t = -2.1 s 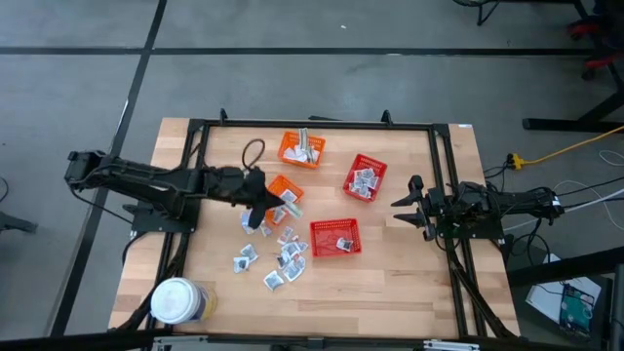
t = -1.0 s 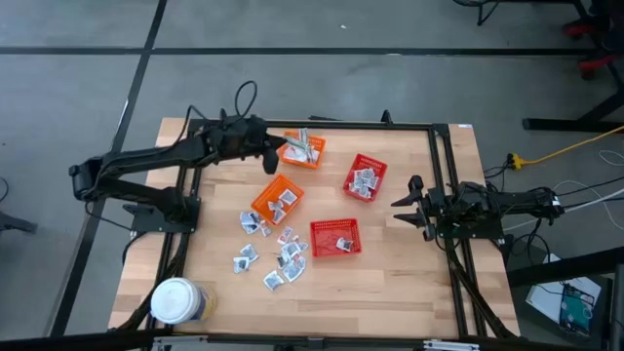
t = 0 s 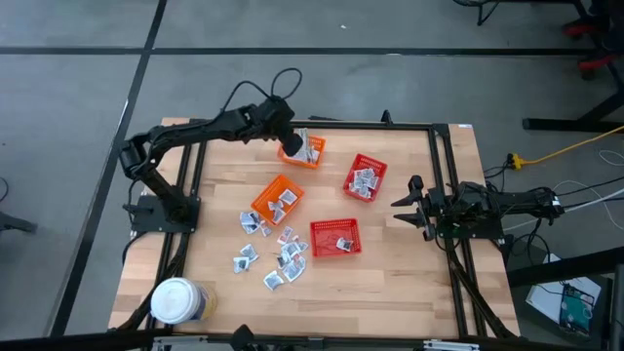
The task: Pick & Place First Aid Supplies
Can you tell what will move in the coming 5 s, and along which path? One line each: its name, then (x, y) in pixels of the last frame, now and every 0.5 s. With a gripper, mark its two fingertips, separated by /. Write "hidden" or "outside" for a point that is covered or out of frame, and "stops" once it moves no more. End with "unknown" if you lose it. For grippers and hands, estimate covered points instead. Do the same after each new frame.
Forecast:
robot's left gripper: (291, 128)/(293, 131) (291, 127)/(296, 133) (290, 149)/(293, 155) (282, 185)/(284, 192) (264, 227)/(263, 234) (248, 260)/(246, 267) (246, 271)/(245, 278) (245, 270)/(244, 276) (244, 267)/(243, 273) (247, 268)/(245, 273) (245, 273)/(245, 274)

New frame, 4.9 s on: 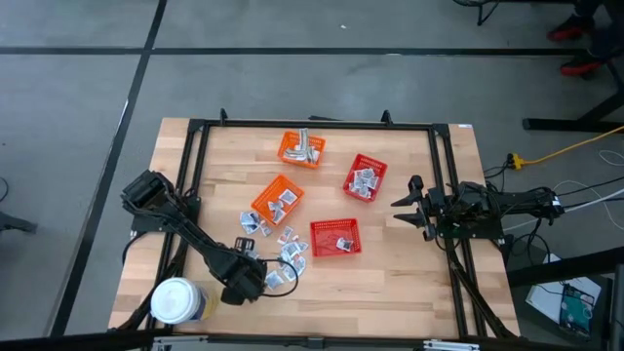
white and blue packet: hidden hidden hidden hidden (343, 230) hidden hidden hidden (331, 244) stops
robot's left gripper: (246, 271)/(245, 272) (263, 290)/(263, 291) (312, 296)/(312, 296) (342, 256)/(342, 257) (349, 228)/(349, 228) (343, 234)/(343, 236) (336, 245)/(339, 251) (317, 288)/(319, 293) (285, 296)/(285, 300) (274, 285)/(275, 294) (279, 280)/(280, 290)

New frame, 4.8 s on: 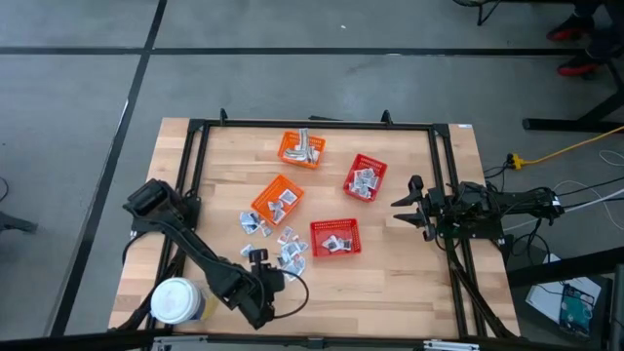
white and blue packet: hidden hidden hidden hidden hidden hidden hidden (348, 268) (348, 251) (341, 240) (340, 241)
robot's left gripper: (277, 276)/(278, 287) (277, 279)/(278, 288) (280, 281)/(280, 289) (280, 284)/(280, 289) (281, 296)/(281, 296) (296, 311)/(296, 311) (336, 296)/(336, 296) (348, 268)/(348, 268) (354, 253)/(354, 253) (337, 241)/(338, 241) (335, 244)/(335, 248)

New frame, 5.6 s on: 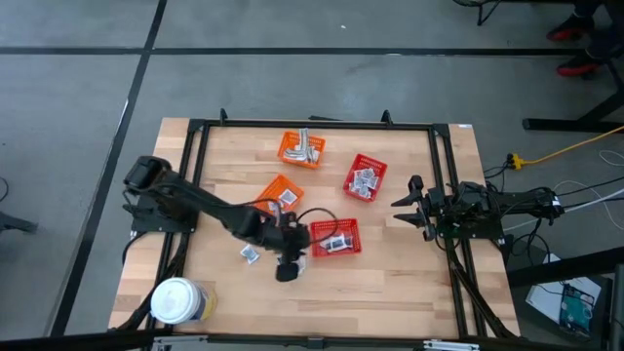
robot's left gripper: (305, 249)/(305, 253) (269, 243)/(270, 249) (251, 227)/(254, 230) (246, 221)/(252, 221) (246, 216)/(252, 215) (258, 206)/(264, 205) (263, 211)/(268, 212) (264, 213)/(264, 222) (254, 214)/(252, 223) stops

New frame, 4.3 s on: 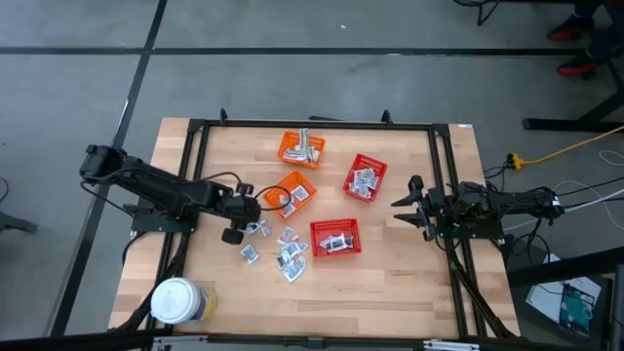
robot's left gripper: (254, 213)/(252, 222) (255, 212)/(252, 220) (256, 215)/(252, 223) (257, 219)/(257, 219) (268, 213)/(268, 213) (291, 213)/(291, 213) (298, 192)/(298, 193) (297, 198)/(298, 207) (269, 236)/(268, 245) (253, 233)/(253, 241) (252, 224)/(252, 232)

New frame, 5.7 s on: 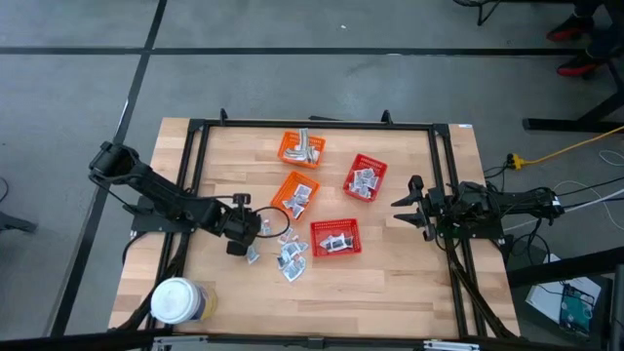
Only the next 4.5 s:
robot's left gripper: (255, 220)/(255, 228) (258, 218)/(257, 226) (255, 222)/(255, 222) (259, 218)/(259, 218) (262, 235)/(262, 236) (255, 230)/(256, 233) (253, 234)/(253, 235) (251, 232)/(251, 239) (251, 234)/(251, 236) (247, 242)/(247, 242)

